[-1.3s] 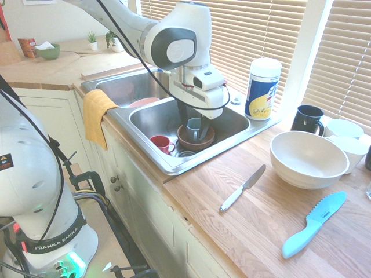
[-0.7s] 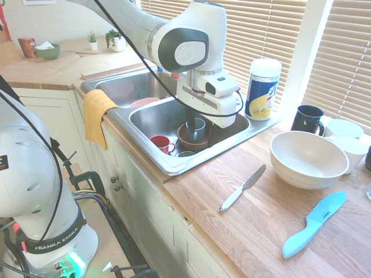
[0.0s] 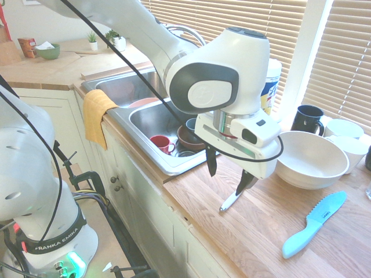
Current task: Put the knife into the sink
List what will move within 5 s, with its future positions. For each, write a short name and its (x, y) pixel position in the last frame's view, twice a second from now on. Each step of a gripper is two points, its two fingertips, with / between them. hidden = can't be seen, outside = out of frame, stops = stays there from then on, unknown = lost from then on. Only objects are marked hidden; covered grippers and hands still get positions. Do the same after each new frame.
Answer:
silver table knife with white handle: (243, 188) (243, 188) (243, 188) (243, 188) (243, 186) (240, 161) (229, 135) (216, 115) (212, 128) (212, 140) hidden
gripper: (238, 192)/(215, 174) (243, 207)/(219, 189) (244, 206)/(220, 189) (239, 203)/(223, 191) (235, 198)/(230, 194) (232, 172)/(230, 171) (218, 133)/(217, 132) (207, 120)/(206, 120) (202, 134)/(201, 133) (205, 151)/(204, 150) (201, 158)/(200, 157)

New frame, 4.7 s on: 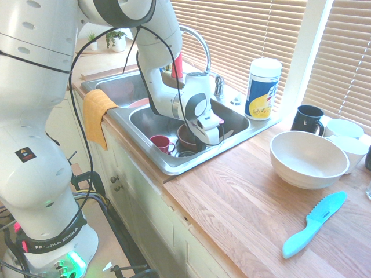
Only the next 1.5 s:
gripper: (203, 154)/(203, 153) (200, 159)/(200, 158) stops

